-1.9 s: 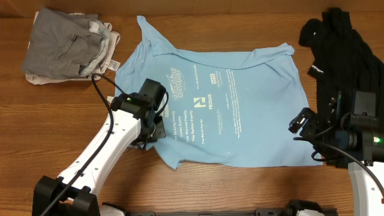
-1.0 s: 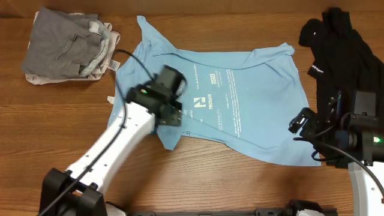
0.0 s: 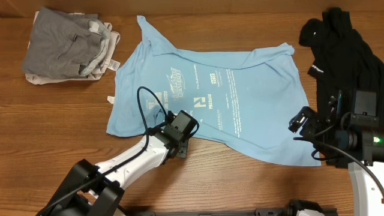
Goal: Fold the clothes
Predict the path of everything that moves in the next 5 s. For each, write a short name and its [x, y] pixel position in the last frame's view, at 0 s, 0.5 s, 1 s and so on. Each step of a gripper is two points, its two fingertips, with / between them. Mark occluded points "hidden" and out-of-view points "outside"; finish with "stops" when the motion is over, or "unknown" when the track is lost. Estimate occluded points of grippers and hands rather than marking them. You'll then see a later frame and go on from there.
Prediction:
robot's left gripper: [164, 144]/[179, 146] [171, 144]/[171, 144] [183, 121]/[183, 121] [186, 95]/[190, 96] [159, 115]/[179, 120] [148, 122]/[159, 122] [152, 129]/[164, 132] [149, 138]/[149, 138] [140, 116]/[140, 116] [122, 107]/[122, 107] [120, 95]/[120, 95]
robot's right gripper: [291, 122]/[319, 141] [291, 122]/[319, 141] [291, 121]/[319, 141] [291, 120]/[319, 140] [291, 121]/[319, 140] [291, 120]/[319, 139] [291, 120]/[319, 139] [291, 121]/[319, 140] [286, 132]/[314, 151] [278, 128]/[300, 150] [276, 143]/[294, 165]

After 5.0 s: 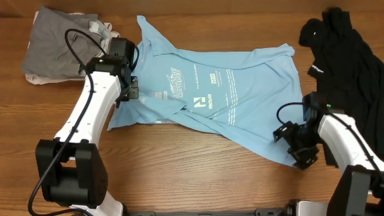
robot's left gripper: [120, 95]/[120, 95] [120, 92]/[121, 92] [120, 92]/[121, 92] [117, 93]/[117, 93] [109, 100]/[109, 100] [106, 88]/[106, 88] [121, 80]/[122, 80] [131, 92]/[131, 92] [132, 88]/[132, 88] [117, 80]/[140, 80] [130, 23]/[159, 25]
robot's right gripper: [276, 143]/[294, 165] [282, 147]/[297, 168] [293, 157]/[294, 158] [300, 152]/[300, 152] [307, 151]/[307, 151] [311, 141]/[311, 141] [303, 130]/[303, 130] [301, 123]/[301, 123] [302, 113]/[302, 113] [292, 105]/[309, 117] [302, 74]/[325, 86]

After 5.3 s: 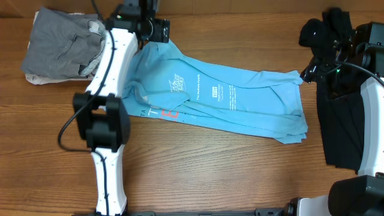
robot's left gripper: [145, 30]/[168, 32] [148, 34]/[168, 33] [145, 32]/[164, 30] [151, 32]/[156, 31] [149, 19]/[149, 19] [144, 45]/[144, 45] [159, 70]/[159, 70] [159, 86]/[159, 86] stops
robot's right gripper: [301, 76]/[324, 87] [301, 76]/[324, 88] [300, 77]/[323, 88] [300, 77]/[323, 89] [300, 77]/[323, 88] [300, 78]/[323, 89] [300, 79]/[323, 90] [297, 73]/[319, 83] [290, 72]/[307, 81] [292, 71]/[307, 78] [291, 75]/[303, 82]

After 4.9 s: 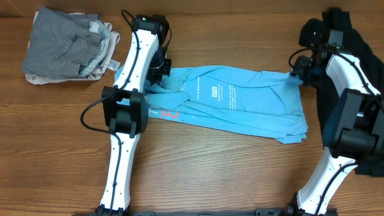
robot's left gripper: [158, 84]/[158, 84] [157, 84]/[157, 84] [140, 84]/[141, 84] [141, 84]/[141, 84] [135, 63]/[135, 63] [135, 92]/[137, 92] [135, 91]/[140, 91] [135, 91]/[140, 91] [135, 91]/[140, 91] [135, 90]/[138, 90] [128, 90]/[129, 90]
robot's right gripper: [291, 74]/[305, 80] [294, 82]/[299, 84] [324, 79]/[325, 79] [320, 89]/[321, 90] [319, 89]/[320, 90] [312, 80]/[320, 84] [293, 77]/[303, 81] [297, 83]/[305, 86] [298, 87]/[301, 88] [314, 78]/[314, 78] [315, 79]/[315, 79]

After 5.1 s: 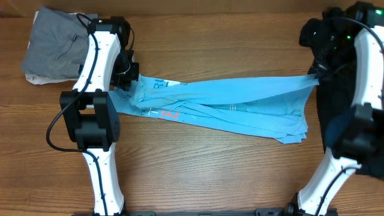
light blue t-shirt: [214, 104] [211, 106] [209, 107] [209, 107] [205, 106] [194, 105] [184, 103] [176, 102] [173, 102] stops
robot's left gripper: [127, 90]/[129, 90] [127, 89]/[129, 89] [126, 89]/[130, 89] [117, 85]/[140, 84] [114, 73]/[138, 73] [92, 49]/[127, 48] [92, 49]/[127, 48] [92, 49]/[127, 48] [92, 49]/[127, 48] [93, 48]/[128, 47] [97, 53]/[131, 52]
robot's right gripper: [318, 78]/[318, 78] [303, 113]/[303, 113] [295, 118]/[312, 128] [287, 116]/[303, 124] [296, 114]/[299, 116] [294, 126]/[295, 126] [265, 101]/[265, 102] [219, 89]/[220, 89] [198, 89]/[199, 90] [194, 95]/[212, 96] [189, 111]/[193, 111]

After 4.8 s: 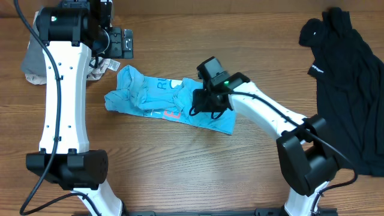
light blue t-shirt: [172, 102] [172, 102] [172, 102] [172, 102] [172, 102] [173, 102] [176, 102] [179, 103] [183, 104] stops
robot's left gripper: [94, 51]/[129, 49] [98, 54]/[131, 52] [98, 57]/[132, 56] [107, 75]/[137, 72] [106, 93]/[132, 92] [111, 93]/[134, 94] [126, 97]/[127, 97] [112, 74]/[112, 74] [145, 71]/[145, 72] [192, 97]/[199, 105] [194, 71]/[213, 88]
robot's right gripper: [193, 106]/[205, 106] [175, 109]/[181, 108] [178, 99]/[192, 99] [223, 90]/[241, 93] [224, 94]/[243, 96] [227, 96]/[246, 99] [228, 95]/[243, 97] [217, 99]/[218, 99] [218, 97]/[218, 97] [273, 41]/[277, 43] [275, 40]/[286, 45]

